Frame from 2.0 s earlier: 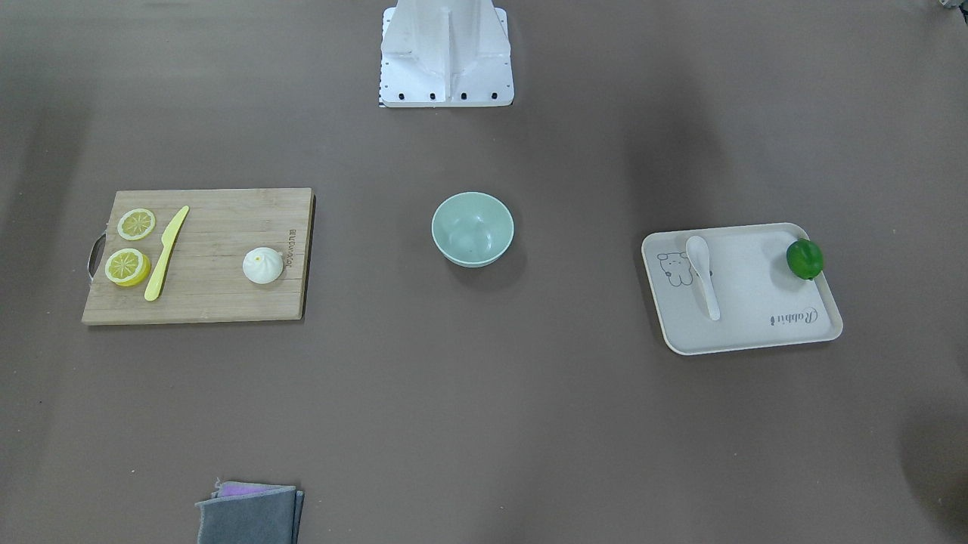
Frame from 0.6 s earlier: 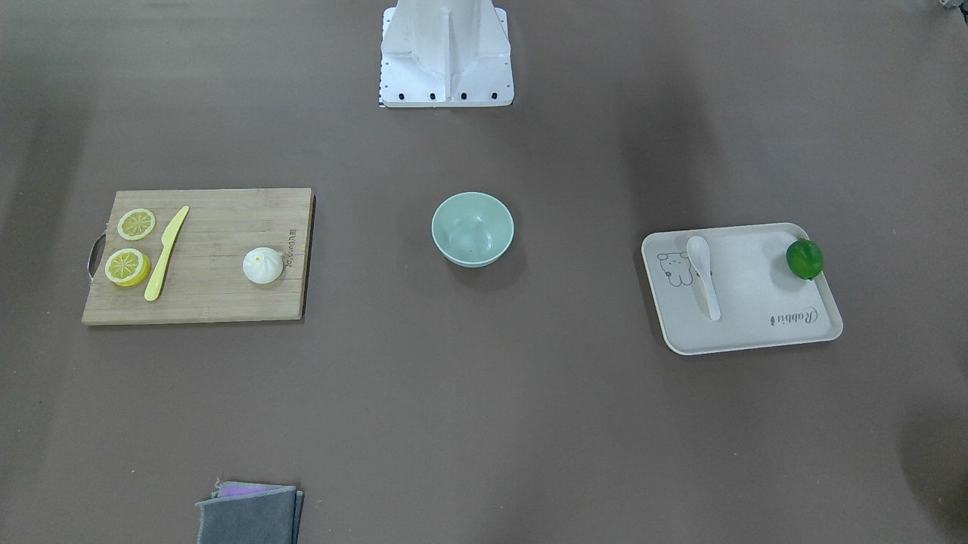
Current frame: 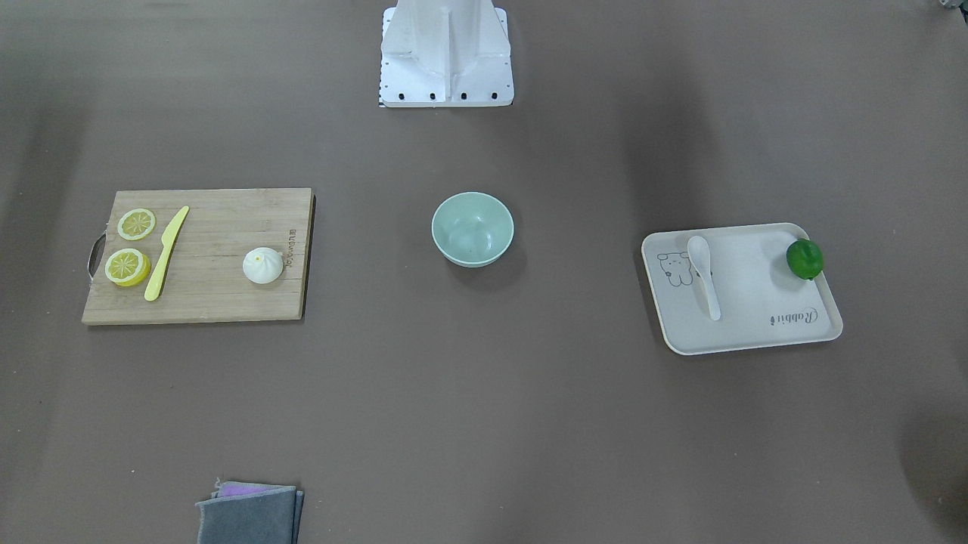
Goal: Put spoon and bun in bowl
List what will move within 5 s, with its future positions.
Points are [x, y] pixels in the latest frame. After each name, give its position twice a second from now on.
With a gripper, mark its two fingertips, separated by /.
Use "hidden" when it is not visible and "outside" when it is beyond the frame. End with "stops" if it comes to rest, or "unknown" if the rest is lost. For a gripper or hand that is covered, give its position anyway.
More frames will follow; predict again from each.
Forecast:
white spoon: [703, 274] [705, 274] [705, 274] [705, 274] [705, 274] [705, 274] [705, 274] [705, 274] [705, 274] [684, 271] [649, 266]
robot's left gripper: outside outside outside outside/[960, 155] [911, 220]/[857, 214] [827, 264]/[778, 261] [757, 283]/[717, 279] [733, 285]/[702, 283] [720, 288]/[694, 286] [707, 288]/[699, 287] [663, 281]/[653, 280]
robot's right gripper: outside outside outside outside [171, 228]/[115, 236] [241, 222]/[185, 231] [256, 224]/[201, 231] [257, 226]/[202, 232] [258, 225]/[202, 232] [258, 224]/[203, 231] [260, 232]/[204, 239]

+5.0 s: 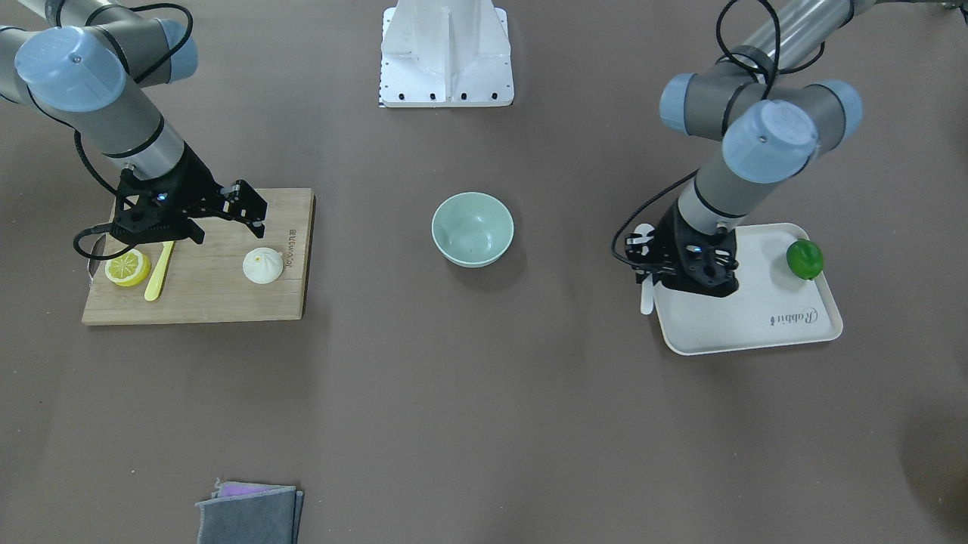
white spoon: [646, 266] [565, 258] [484, 250] [465, 248] stops
white bun: [263, 266] [263, 266] [263, 266] [272, 264] [283, 263] [294, 261] [385, 239] [455, 225] [474, 225] stops
robot's left gripper: [652, 280]/[642, 278] [524, 253]/[514, 252] [472, 254]/[462, 253] [479, 259]/[450, 255] [491, 258]/[438, 249] [495, 262]/[441, 253] [601, 280]/[545, 267] [717, 285]/[660, 269] [730, 280]/[673, 263] [781, 270]/[724, 253] [934, 252]/[870, 237]
robot's right gripper: [261, 234]/[205, 240] [271, 252]/[215, 257] [281, 258]/[227, 262] [282, 265]/[230, 269] [279, 266]/[248, 268] [281, 260]/[274, 261] [385, 243]/[377, 243] [482, 220]/[475, 220] [464, 222]/[422, 224] [318, 227]/[263, 231] [89, 259]/[23, 268]

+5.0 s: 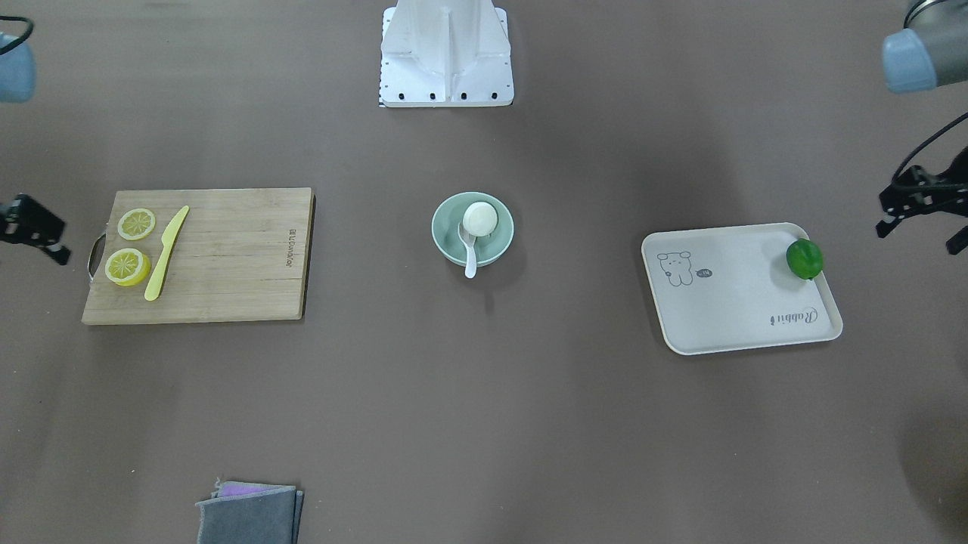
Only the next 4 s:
robot's left gripper: [948, 248]/[884, 232] outside/[966, 180] outside outside outside outside stops
robot's right gripper: [65, 261]/outside outside outside outside outside outside outside outside outside

